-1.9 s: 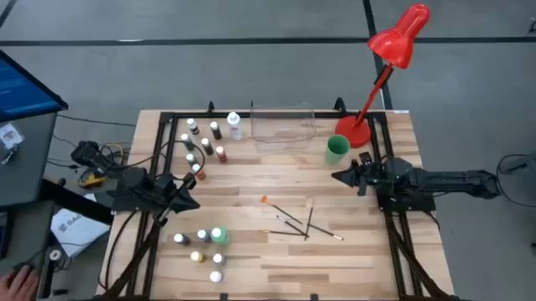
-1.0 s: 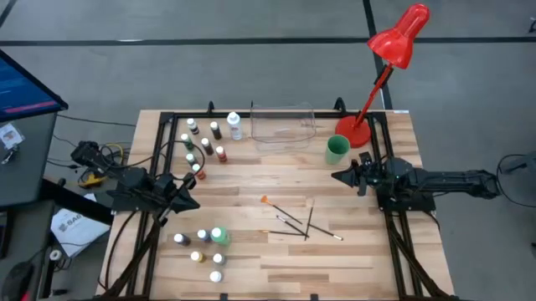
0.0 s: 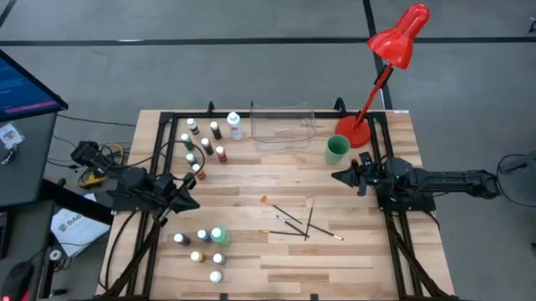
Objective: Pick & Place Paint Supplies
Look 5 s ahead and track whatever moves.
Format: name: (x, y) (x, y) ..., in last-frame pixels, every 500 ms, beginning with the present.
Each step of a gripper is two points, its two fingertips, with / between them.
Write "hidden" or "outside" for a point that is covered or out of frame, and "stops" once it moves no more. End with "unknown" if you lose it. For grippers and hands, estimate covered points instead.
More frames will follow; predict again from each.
black paintbrush with pale tip: (326, 232) (326, 232) (326, 232) (326, 232) (326, 232) (326, 232) (326, 232) (326, 232) (327, 228) (329, 219) (332, 197)
robot's right gripper: (331, 174)/(331, 174) (332, 174)/(332, 174) (336, 173)/(336, 173) (335, 189)/(334, 188) (343, 217)/(344, 217) (347, 245)/(350, 234) (344, 245)/(347, 233) (343, 242)/(345, 232) (343, 236)/(343, 236) (348, 235)/(348, 235) (346, 218)/(346, 218)

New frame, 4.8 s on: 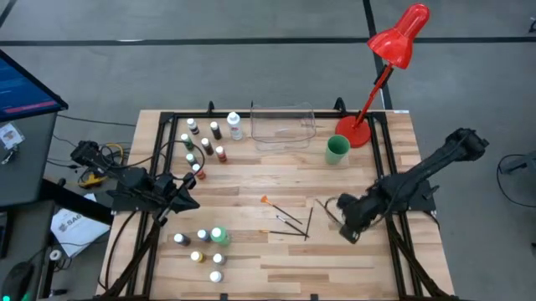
black paintbrush with pale tip: (330, 213) (336, 173) (339, 146) (337, 138) (334, 129) (336, 123) (344, 119) (353, 115) (348, 128) (343, 142) (339, 150)
robot's right gripper: (347, 228)/(347, 228) (344, 190)/(344, 190) (340, 139)/(340, 139) (338, 136)/(338, 136) (334, 140)/(334, 140) (335, 133)/(335, 133) (339, 116)/(339, 116) (354, 118)/(354, 118) (346, 133)/(346, 133) (341, 146)/(341, 146) (339, 147)/(339, 147)

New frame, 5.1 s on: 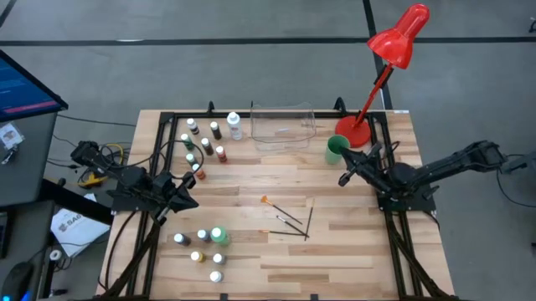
robot's right gripper: (338, 147)/(338, 147) (335, 146)/(335, 146) (334, 146)/(334, 146) (336, 144)/(334, 146) (337, 137)/(335, 139) (317, 163)/(316, 163) (320, 188)/(320, 188) (321, 203)/(321, 203) (308, 200)/(318, 200) (311, 202)/(318, 201) (316, 201)/(316, 201)

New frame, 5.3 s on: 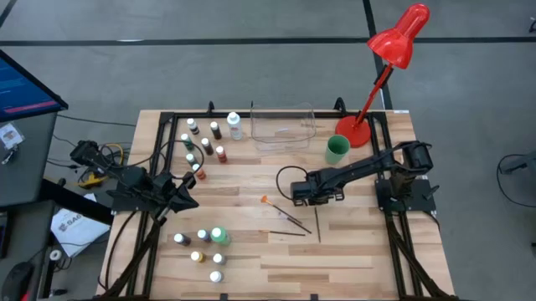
black paintbrush with tan tip: (317, 222) (314, 207) (314, 177) (325, 154) (334, 134) (341, 130) (343, 138) (343, 143) (343, 145) hidden hidden
robot's right gripper: (316, 198)/(316, 198) (312, 183)/(312, 183) (317, 153)/(317, 153) (333, 125)/(333, 125) (340, 110)/(340, 110) (350, 110)/(350, 110) (349, 125)/(349, 125) (348, 130)/(348, 130) (343, 132)/(350, 129) (329, 130)/(338, 122) (291, 164)/(298, 153)

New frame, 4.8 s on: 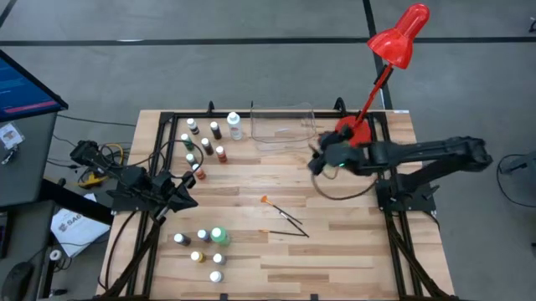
paintbrush with wide orange bristles: (281, 210) (281, 210) (281, 210) (281, 210) (284, 199) (289, 173) (294, 146) (315, 134) (341, 135) (342, 140) (339, 143)
paintbrush with silver ferrule: (294, 225) (294, 225) (294, 225) (294, 225) (293, 226) (290, 229) (287, 232) stops
robot's right gripper: (308, 146)/(317, 137) (272, 185)/(279, 174) (262, 201)/(268, 191) (263, 205)/(269, 195) (268, 197)/(269, 197) (269, 188)/(269, 188) (276, 146)/(276, 146) (326, 121)/(326, 121) (344, 122)/(344, 122) (344, 127)/(344, 127) (342, 130)/(344, 128)

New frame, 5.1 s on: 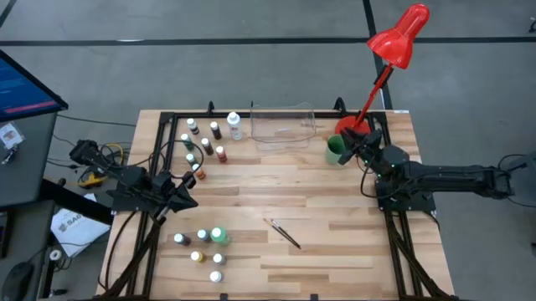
robot's right gripper: (341, 130)/(345, 127) (325, 141)/(333, 134) (289, 183)/(296, 174) (269, 210)/(275, 201) (271, 221)/(277, 213) (271, 218)/(276, 211) (273, 218)/(278, 211) (272, 220)/(277, 212) (270, 221)/(275, 213) (273, 220)/(278, 213) (277, 217)/(278, 215)

